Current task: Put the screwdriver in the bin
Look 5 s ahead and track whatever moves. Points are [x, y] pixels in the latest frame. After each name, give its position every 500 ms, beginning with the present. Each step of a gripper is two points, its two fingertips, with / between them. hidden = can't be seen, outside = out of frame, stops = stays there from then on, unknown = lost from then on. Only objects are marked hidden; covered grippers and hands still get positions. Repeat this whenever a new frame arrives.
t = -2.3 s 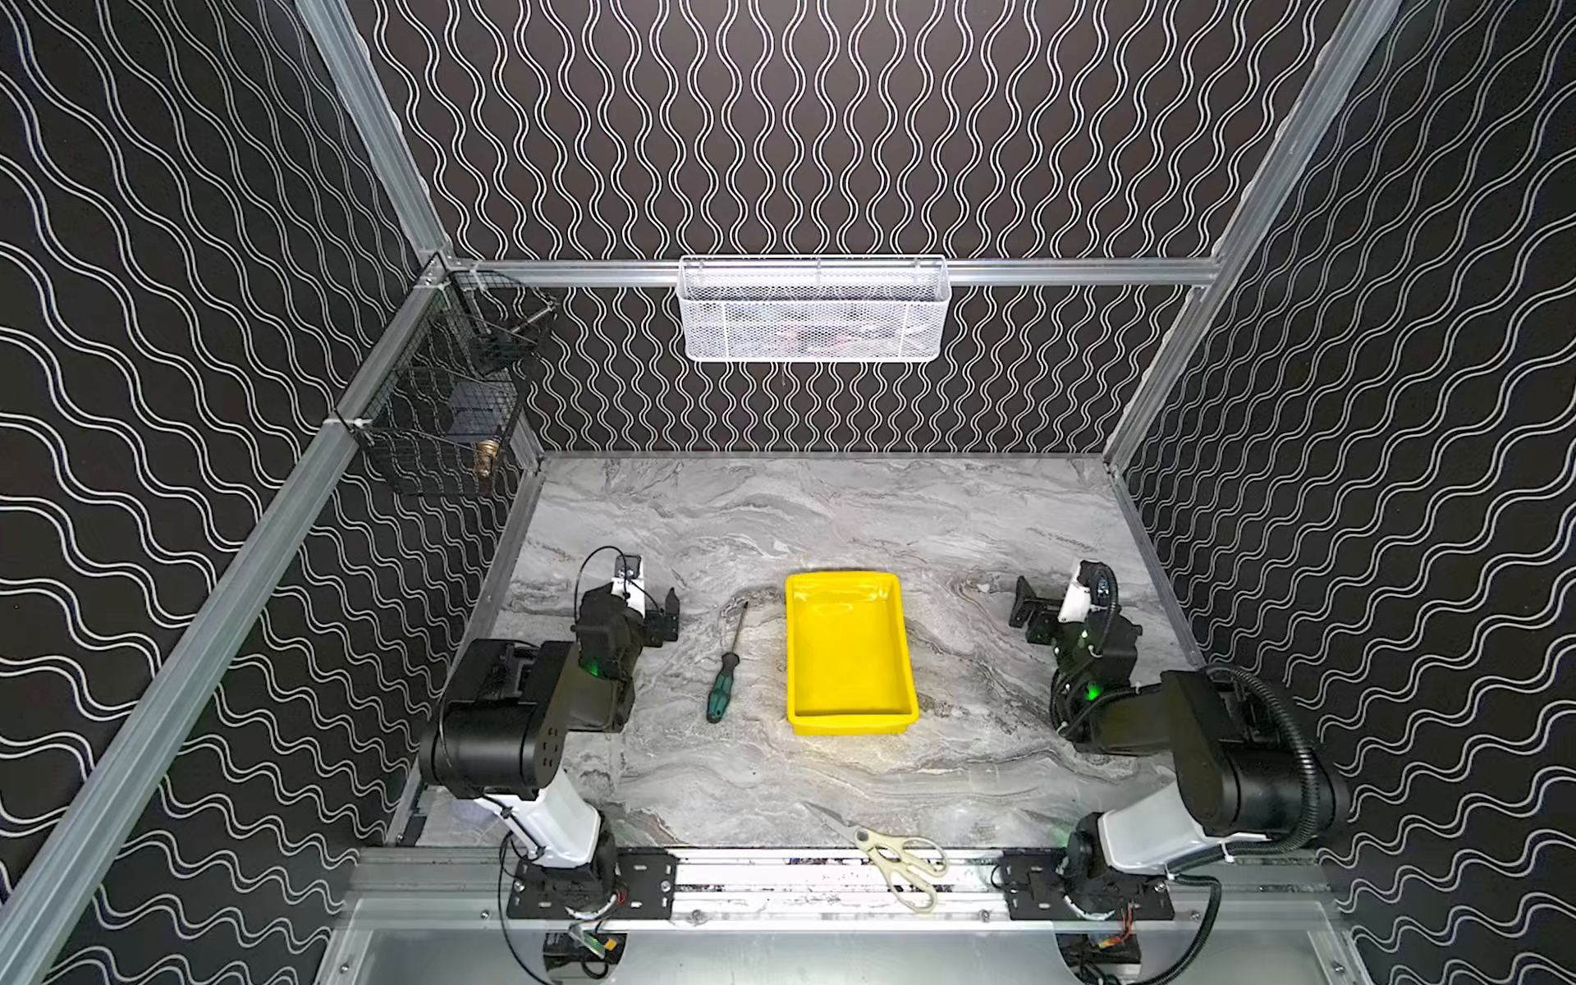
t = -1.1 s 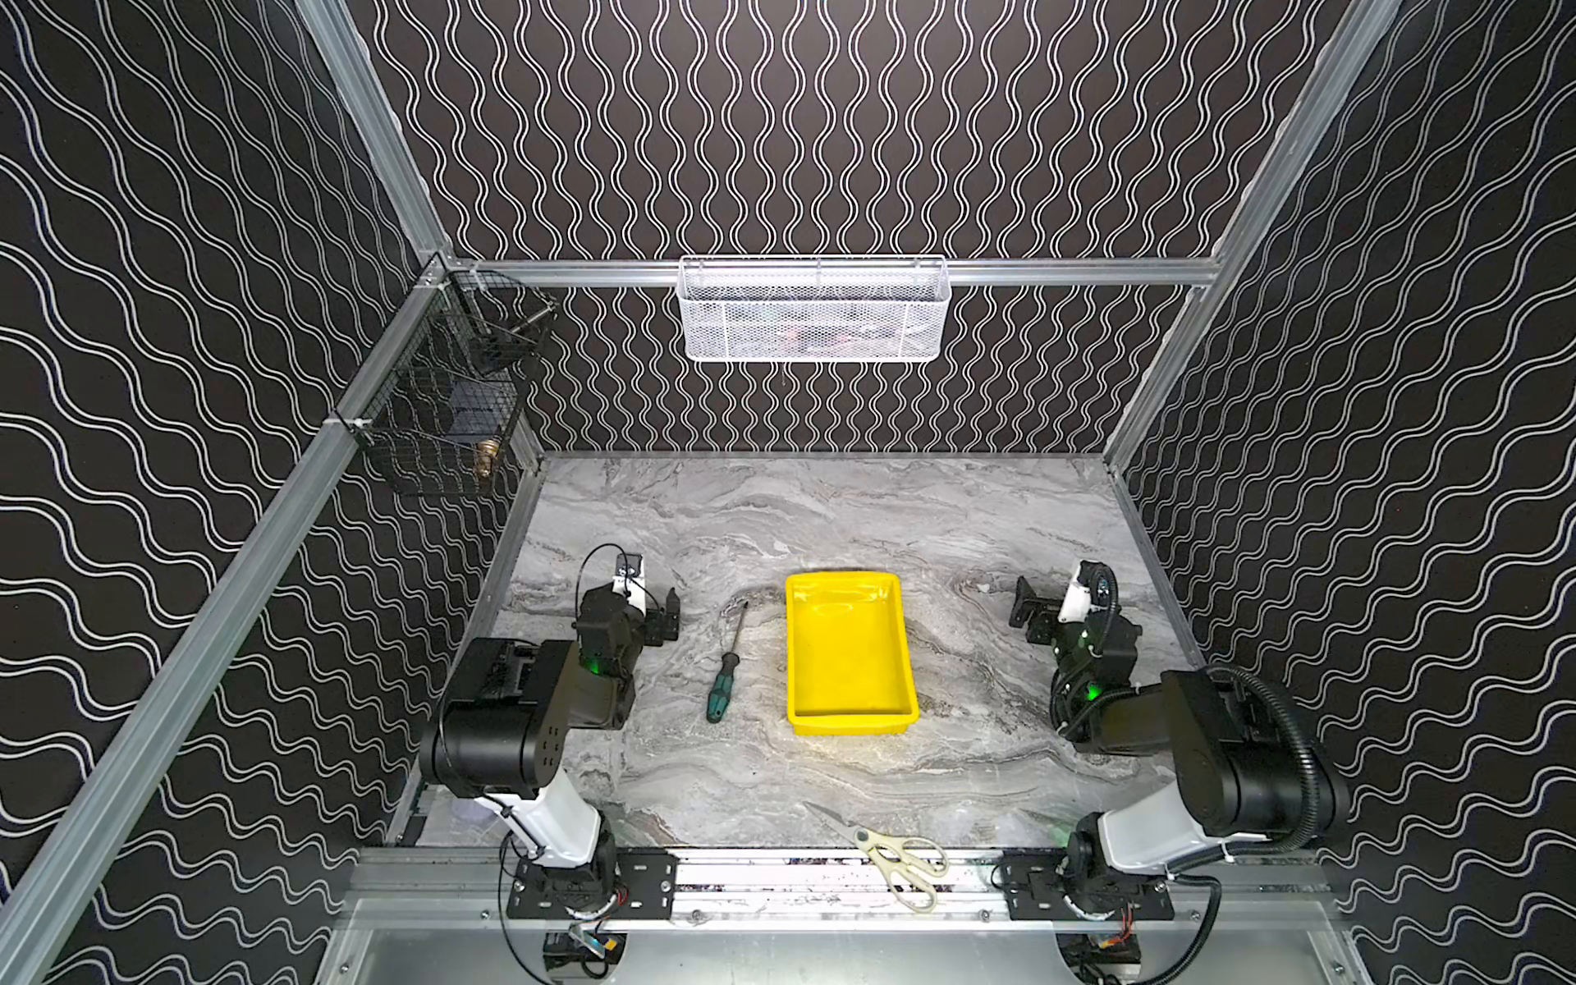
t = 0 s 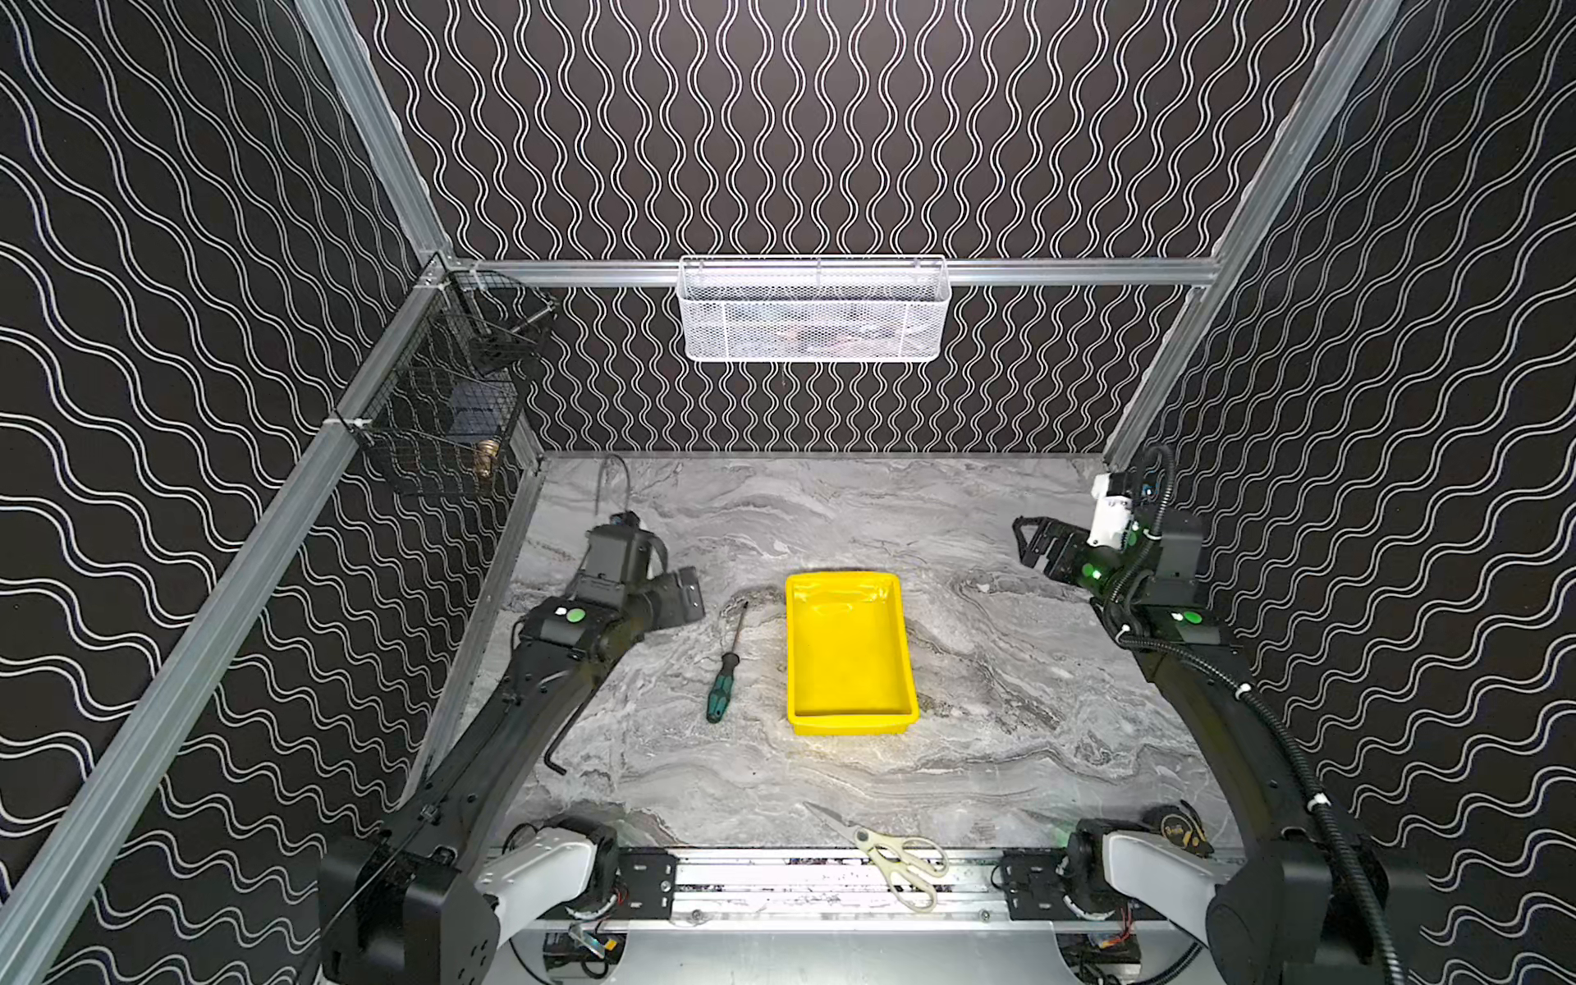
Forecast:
green-handled screwdriver: [726, 667] [726, 667] [726, 667] [726, 667] [725, 667] [725, 666] [726, 668] [723, 679] [720, 677] [733, 657] [797, 645]
left gripper: [643, 601]/[697, 598] [676, 652]/[729, 658] [692, 678]/[744, 688] [696, 679]/[745, 689] [706, 676]/[736, 683] [715, 673]/[733, 678] [717, 674]/[734, 679] [715, 678]/[732, 683] [712, 672]/[730, 677] [725, 654]/[743, 659] [788, 642]/[805, 649]
right gripper: [1015, 522]/[1024, 559] [985, 552]/[1003, 585] [968, 567]/[993, 599] stops

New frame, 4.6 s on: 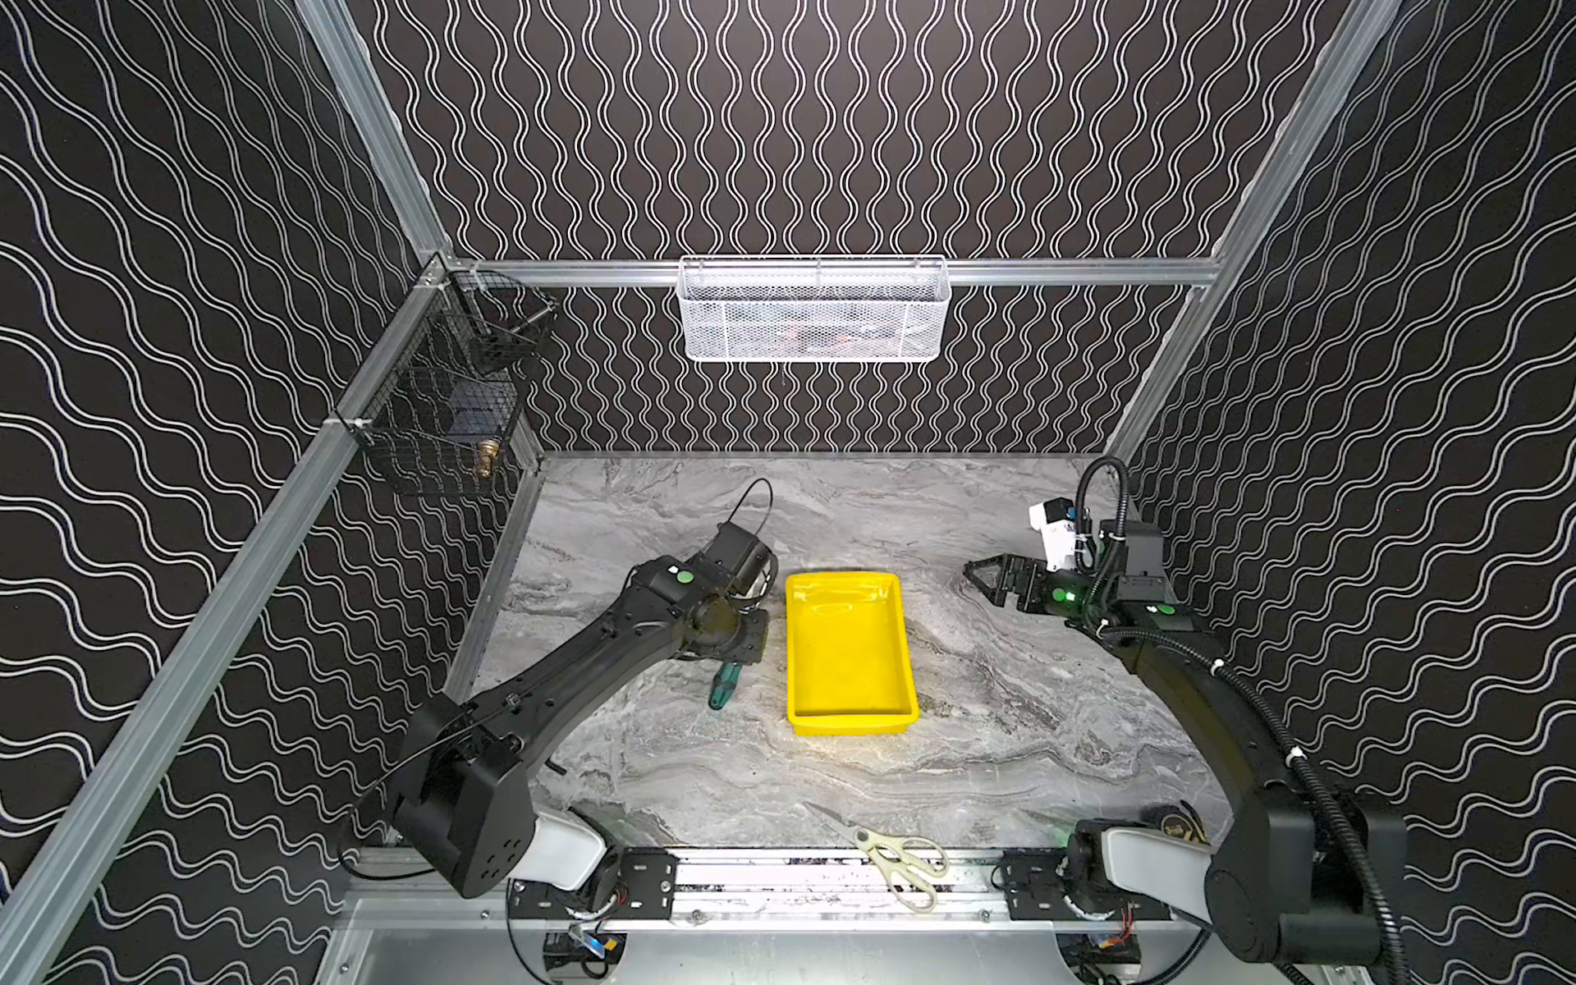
green-handled screwdriver: [736, 653] [813, 643] [825, 652] stops
left gripper: [729, 650]/[746, 655] [803, 640]/[820, 648] [817, 648]/[833, 655] [832, 656]/[847, 663] [830, 654]/[845, 662] [823, 651]/[845, 661] [821, 637]/[857, 653] [813, 612]/[860, 633] [754, 590]/[809, 608] [668, 591]/[729, 601] [617, 604]/[683, 608]
right gripper: [965, 569]/[992, 601] [965, 569]/[992, 601] [964, 569]/[992, 601] [963, 569]/[992, 601] [963, 569]/[992, 601] [963, 569]/[992, 601] [963, 569]/[992, 601] [964, 567]/[992, 599] [974, 552]/[998, 586] [994, 545]/[1012, 582] [1005, 573]/[1036, 598]

